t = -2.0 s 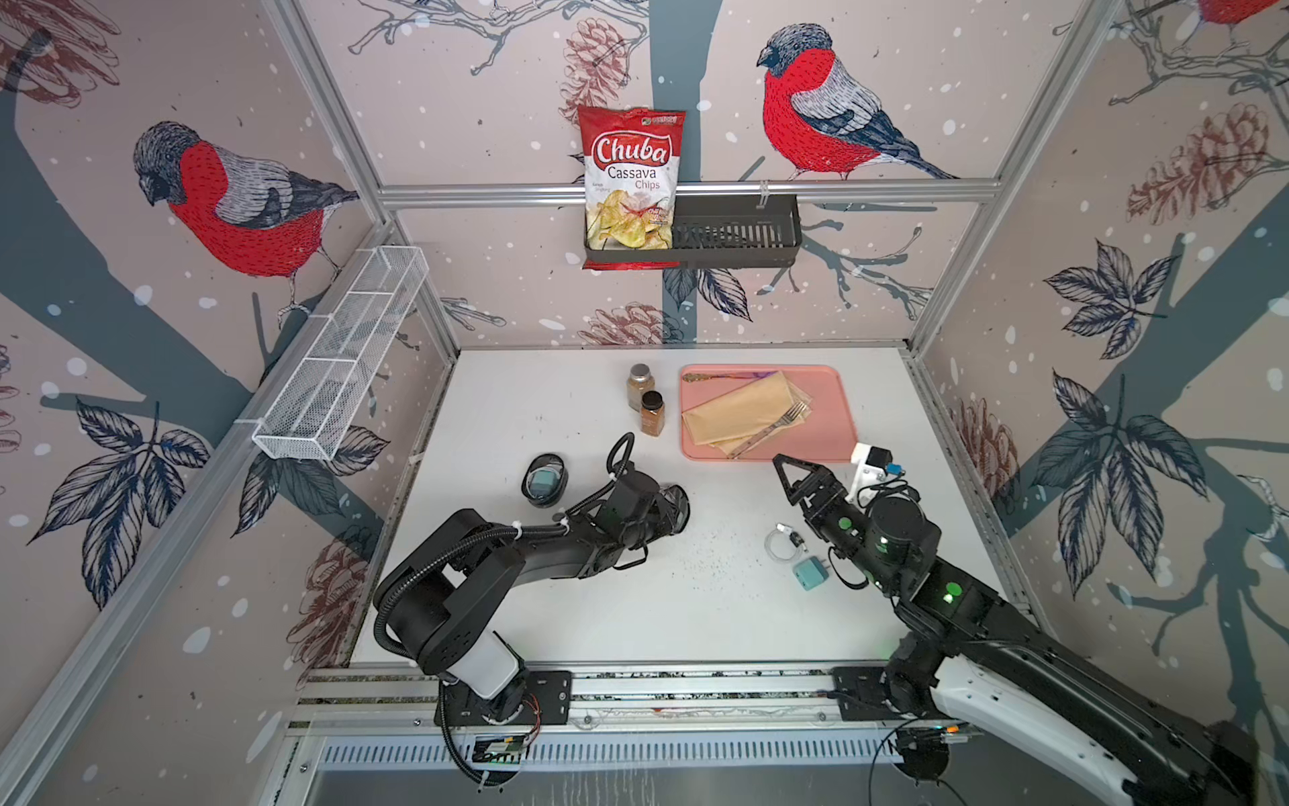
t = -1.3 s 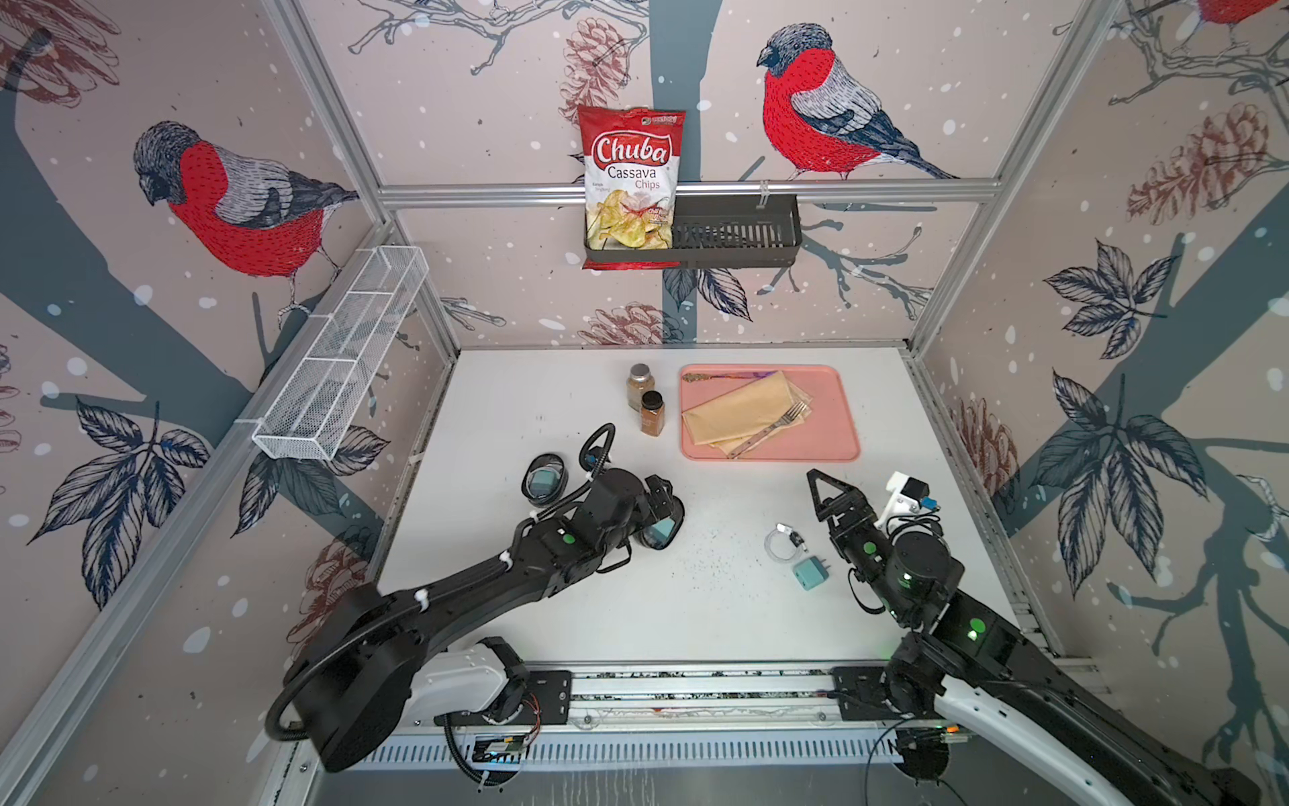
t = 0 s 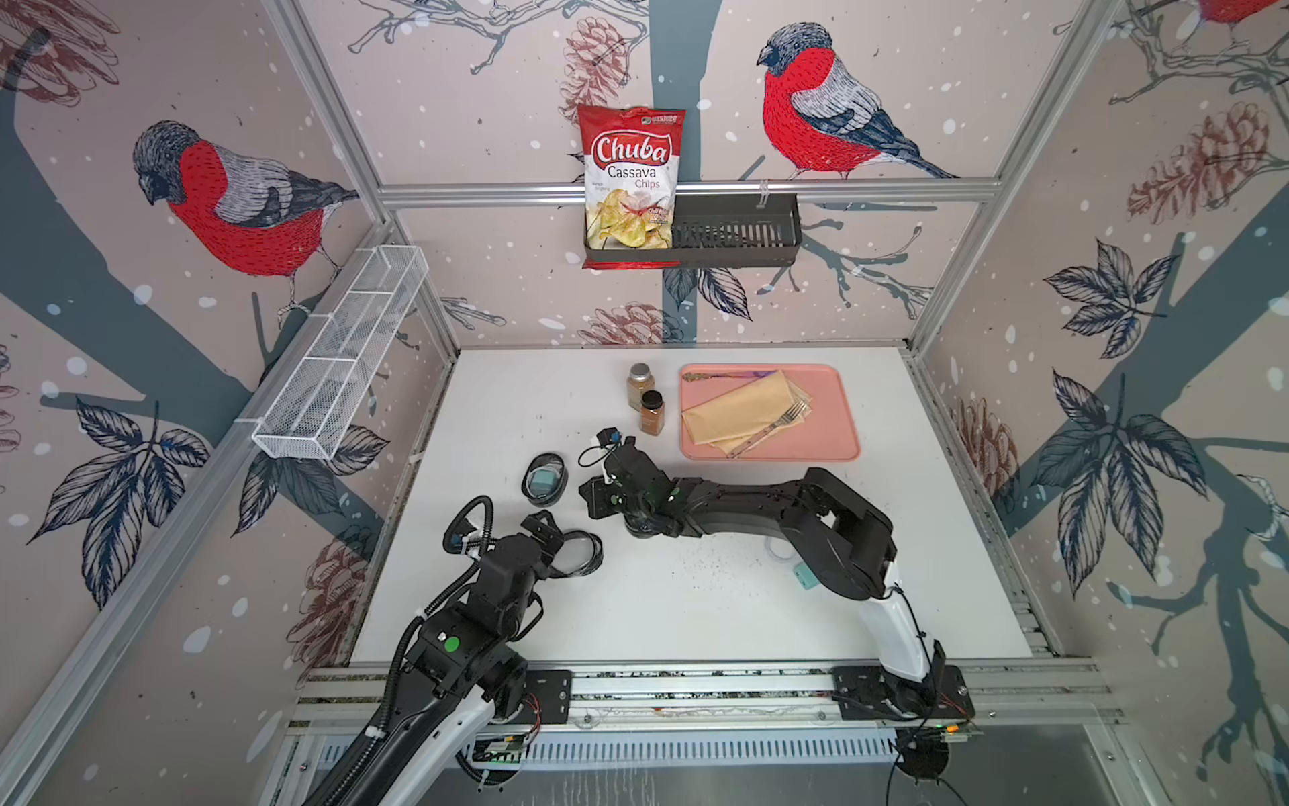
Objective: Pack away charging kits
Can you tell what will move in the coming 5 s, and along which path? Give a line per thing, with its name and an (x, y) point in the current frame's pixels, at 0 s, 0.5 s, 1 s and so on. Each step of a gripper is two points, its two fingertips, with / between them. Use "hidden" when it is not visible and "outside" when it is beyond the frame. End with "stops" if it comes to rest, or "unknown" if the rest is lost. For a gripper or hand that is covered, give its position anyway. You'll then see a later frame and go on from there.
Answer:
black-rimmed clear oval pouch: (574, 552) (576, 559) (587, 573) (596, 584) stops
robot's left gripper: (517, 554)/(547, 514) (527, 563)/(551, 522) (582, 537)/(608, 504) (562, 488)/(588, 455) (500, 515)/(534, 477) (537, 525)/(567, 503) (571, 544)/(608, 532) (590, 563)/(625, 557) (594, 573)/(626, 569) (603, 575)/(622, 574) (584, 570)/(612, 570)
robot's right gripper: (577, 493)/(581, 492) (576, 531)/(580, 529) (601, 551)/(608, 549) (604, 543)/(627, 538) (565, 547)/(600, 536) (645, 536)/(690, 532) (708, 508)/(754, 515) (734, 511)/(778, 519) (739, 519)/(782, 527) stops

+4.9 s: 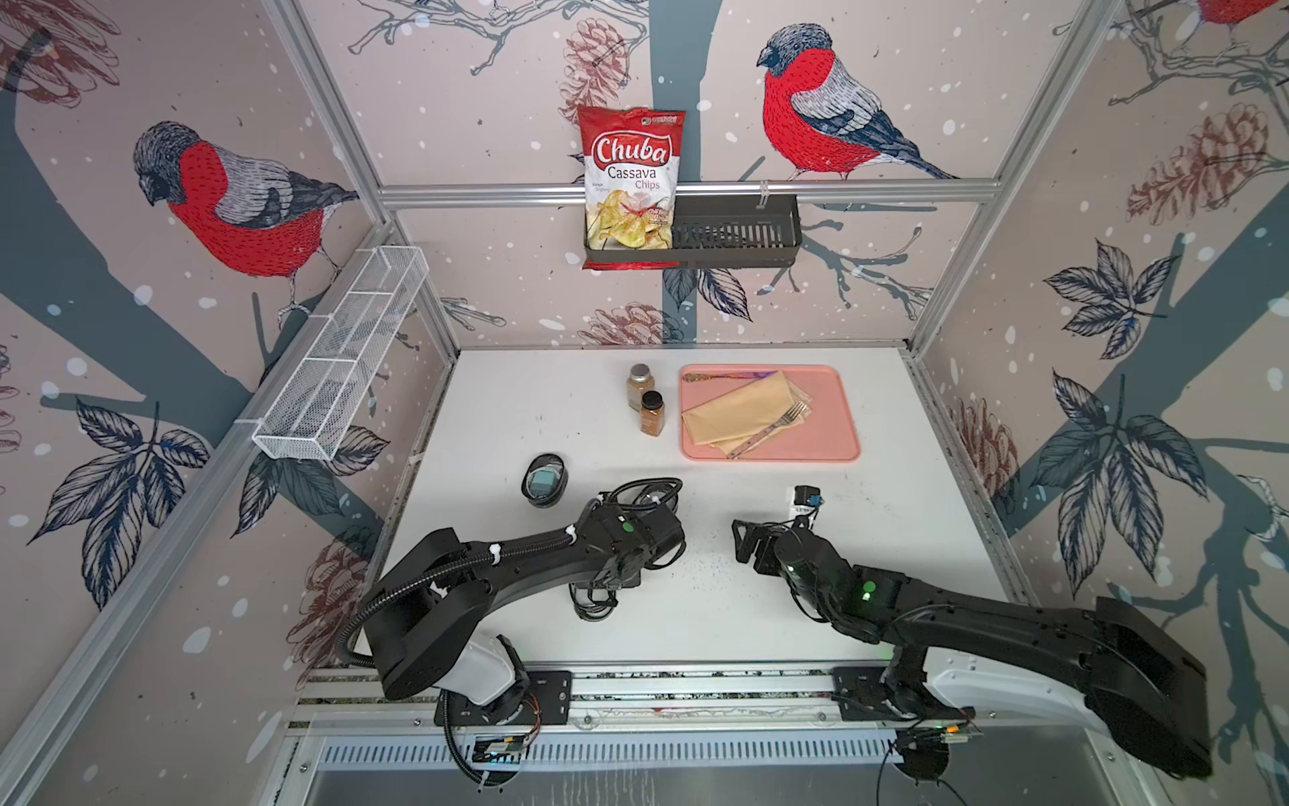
black-rimmed clear oval pouch: (594, 582) (594, 580) (603, 568) (641, 528) hidden hidden hidden hidden hidden (675, 506) (675, 506)
coiled white cable: hidden hidden hidden (786, 542) (786, 542) (786, 542) (786, 542) (781, 534) (778, 522) (777, 513) (776, 509)
robot's left gripper: (586, 569)/(613, 568) (594, 567)/(604, 567) (610, 551)/(612, 551) (650, 492)/(652, 492) (644, 486)/(647, 486) (650, 482)/(652, 482) (652, 483)/(655, 483) (654, 481)/(656, 481) (661, 483)/(664, 483) stops
robot's right gripper: (735, 524)/(778, 532) (734, 527)/(776, 534) (742, 519)/(785, 530) (775, 501)/(812, 517) (805, 519)/(833, 534) (806, 533)/(840, 550) (791, 526)/(822, 539) (778, 530)/(800, 537) (778, 518)/(802, 528) (779, 511)/(796, 518) (778, 516)/(811, 531)

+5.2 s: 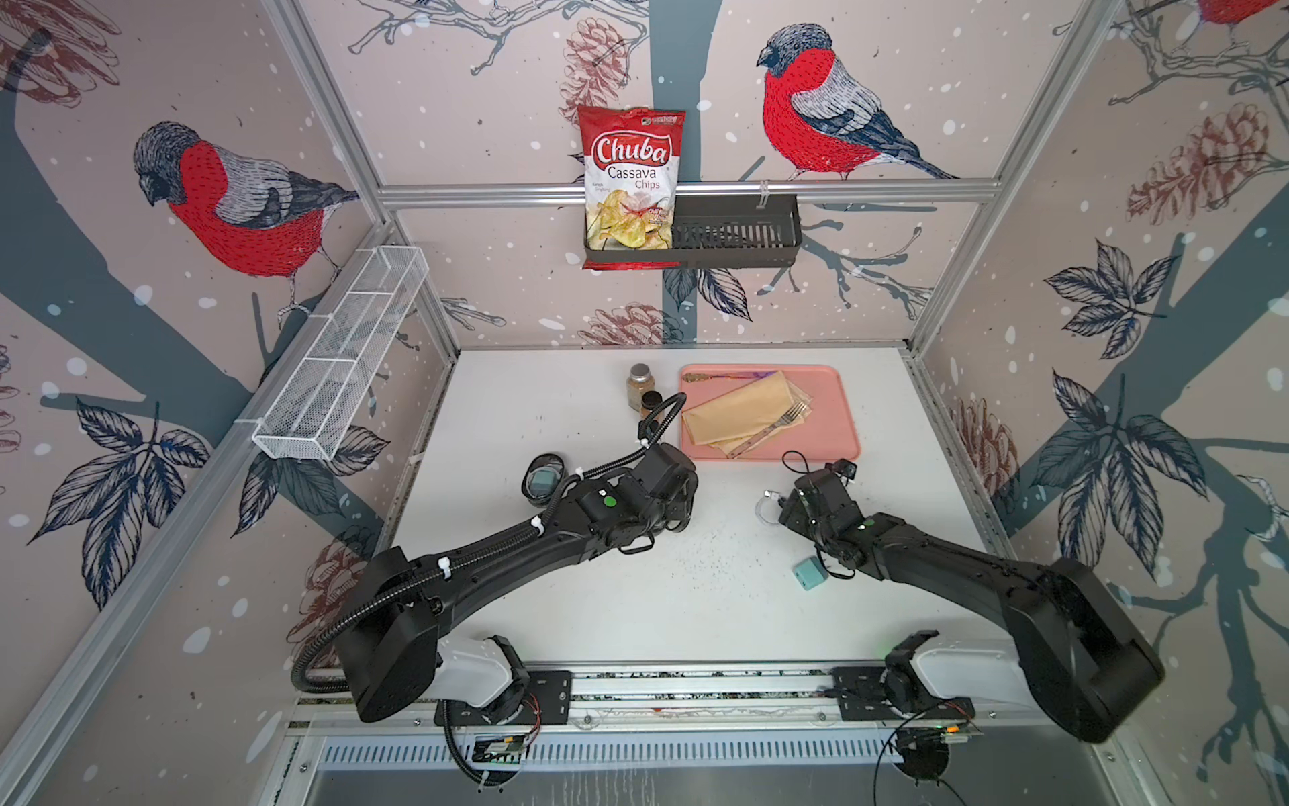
black-rimmed clear oval pouch: (675, 506) (675, 506) (675, 506) (676, 506) (685, 510) (703, 516) (701, 518) (700, 520) (702, 523) (711, 526) (718, 531)
coiled white cable: (775, 508) (772, 511) (767, 513) (764, 501) (765, 510) (733, 526) (707, 526) (703, 526) (704, 527) (713, 530) (720, 532)
robot's left gripper: (665, 484)/(668, 484) (664, 482)/(667, 482) (665, 485)/(668, 485) (665, 486)/(668, 486) (674, 491)/(677, 491) (695, 499)/(697, 499) (695, 499)/(697, 499) (713, 507)/(716, 508) stops
robot's right gripper: (787, 505)/(822, 521) (759, 503)/(790, 512) (766, 523)/(791, 530) (769, 498)/(783, 502) (775, 512)/(779, 513) (741, 524)/(745, 525) (731, 520)/(735, 521) (723, 521)/(727, 521) (716, 521)/(729, 523) (722, 520)/(736, 523) (744, 511)/(763, 517)

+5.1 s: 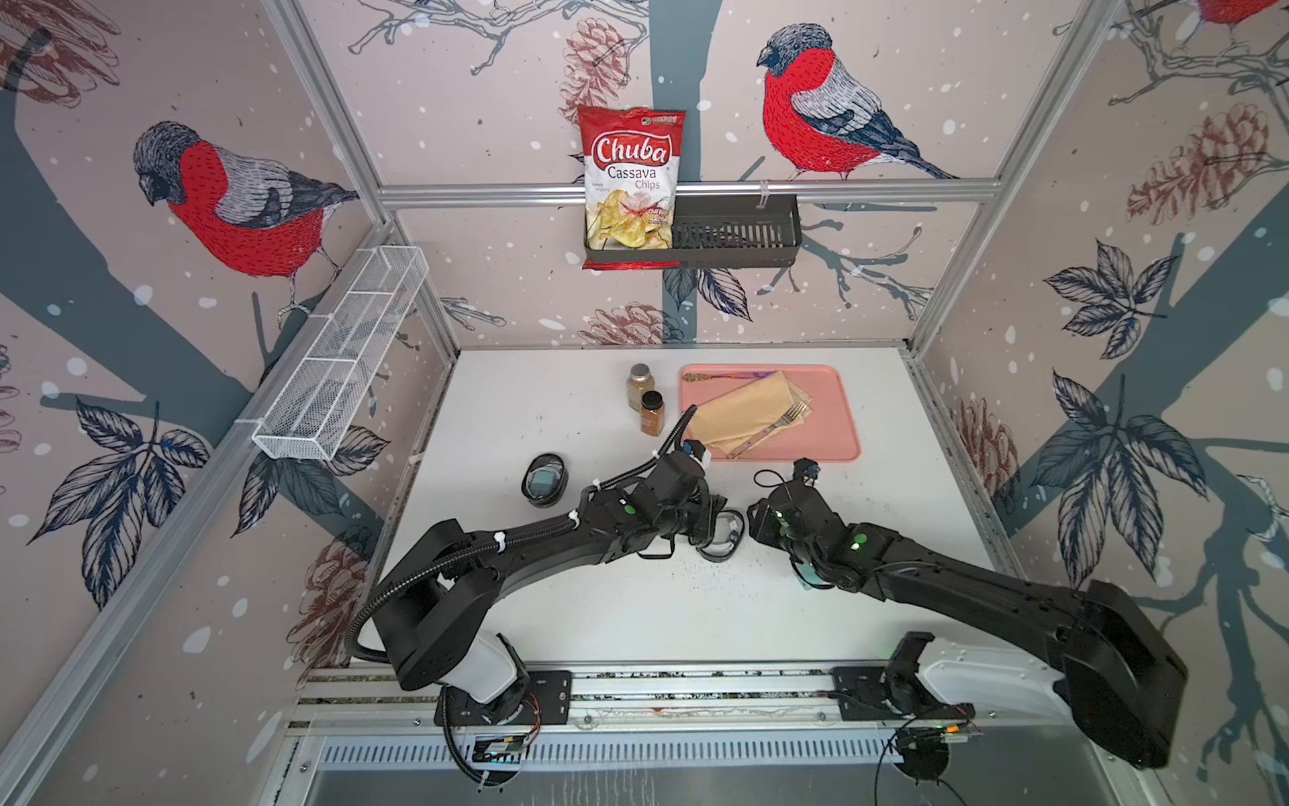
teal charger plug: (810, 572) hidden hidden hidden hidden hidden (739, 532) (731, 542) stops
robot's right gripper: (749, 511)/(772, 518) (798, 549)/(835, 573) (779, 552)/(816, 578) (768, 550)/(796, 563) (769, 553)/(790, 560) (756, 545)/(774, 551) (730, 525)/(746, 531) (726, 527)/(742, 534) (721, 526)/(738, 533) (718, 527)/(744, 540) (736, 529)/(751, 536)

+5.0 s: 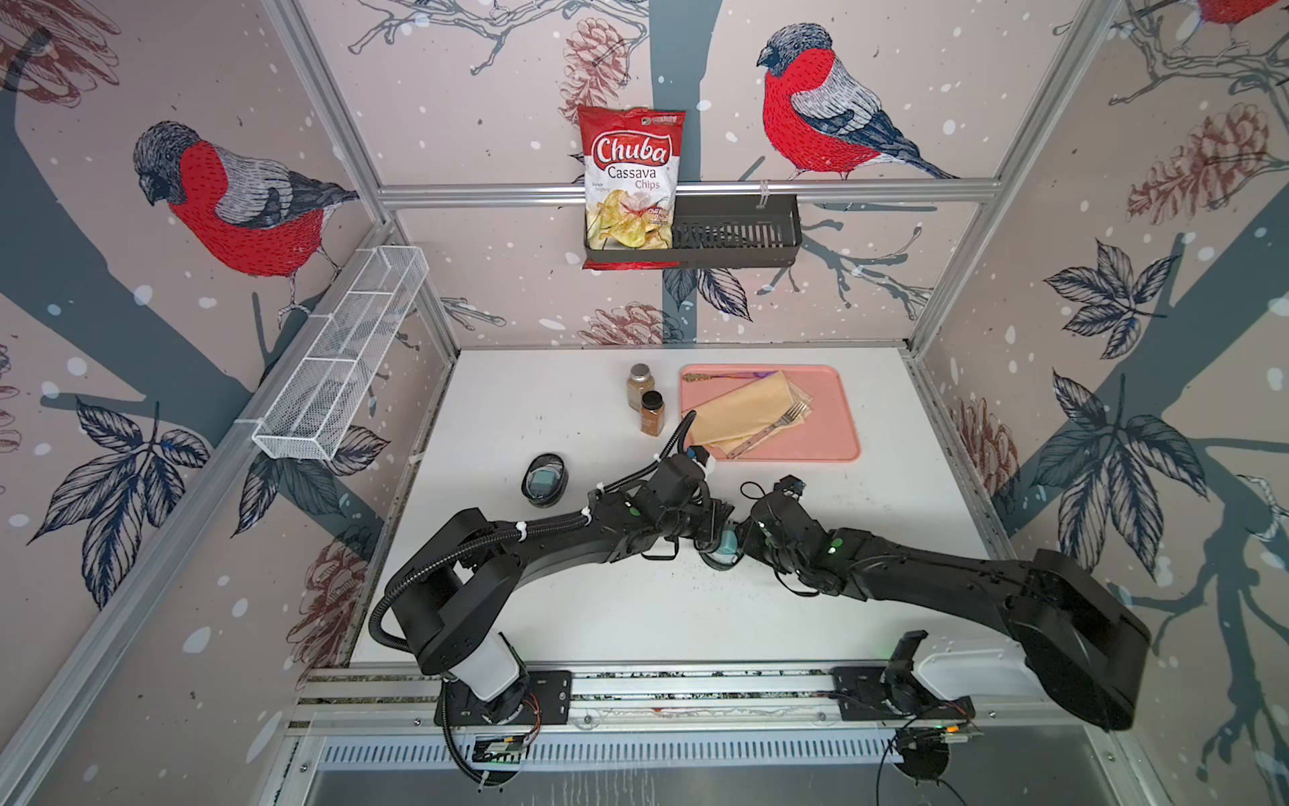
robot's left gripper: (722, 517)/(725, 517) (722, 518)/(724, 518) (722, 518)/(724, 518) (722, 519)/(724, 519) (723, 519)/(725, 519) (724, 516)/(726, 516) (724, 516)/(726, 516) (723, 517)/(725, 518) (706, 510)/(721, 512) (680, 502)/(694, 501) (687, 514)/(701, 513)
robot's right gripper: (736, 530)/(751, 537) (717, 533)/(731, 538) (718, 534)/(728, 539) (718, 535)/(727, 540) (710, 534)/(725, 543) (719, 529)/(742, 541) (735, 532)/(752, 540) (727, 540)/(728, 540) (747, 540)/(756, 545) (741, 543)/(748, 547) (730, 520)/(736, 523)

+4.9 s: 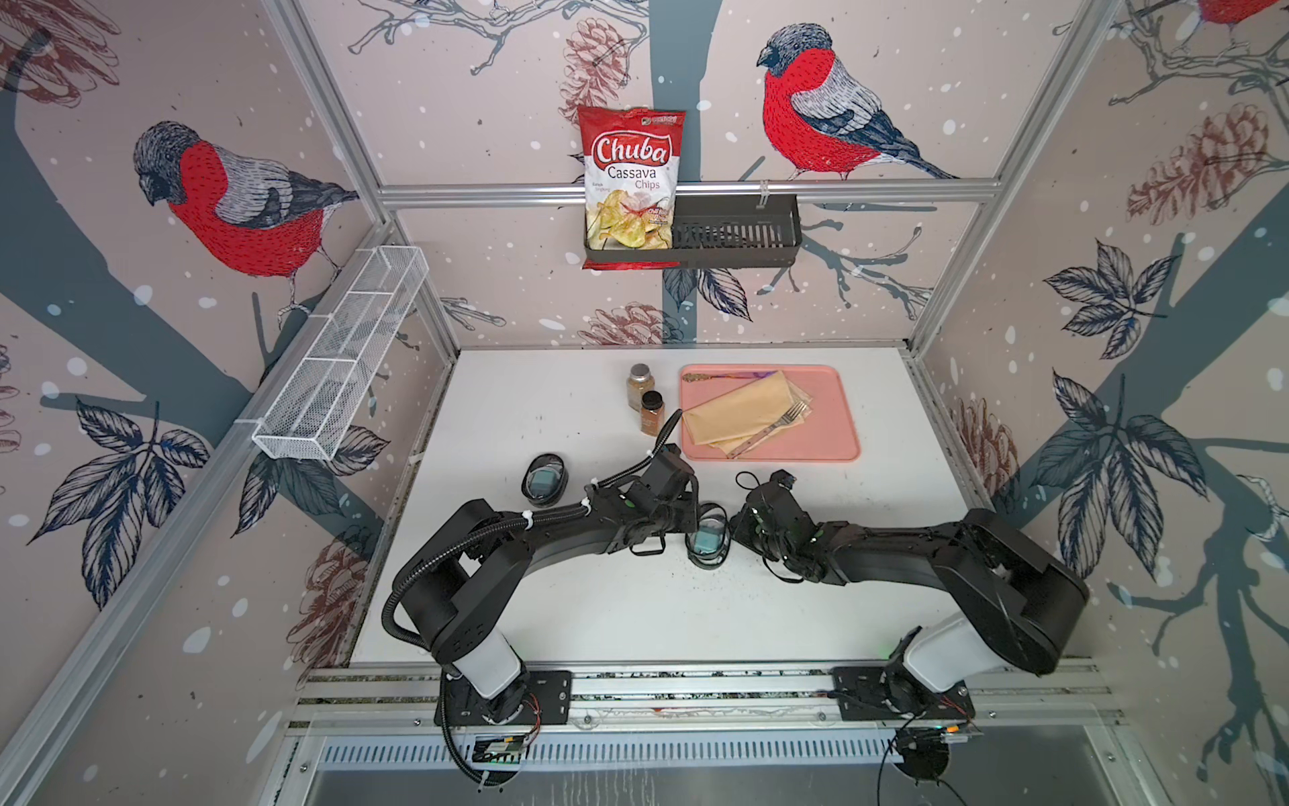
robot's left gripper: (687, 511)/(700, 510) (685, 546)/(706, 544) (670, 538)/(701, 536) (644, 537)/(688, 533) (648, 537)/(692, 532) (656, 542)/(700, 538) (665, 550)/(706, 546) (682, 547)/(717, 542) (707, 546)/(732, 541) stops
robot's right gripper: (731, 522)/(738, 526) (742, 510)/(762, 521) (728, 532)/(756, 542) (738, 550)/(748, 554) (728, 544)/(748, 550) (737, 547)/(749, 551) (738, 549)/(742, 550) stops

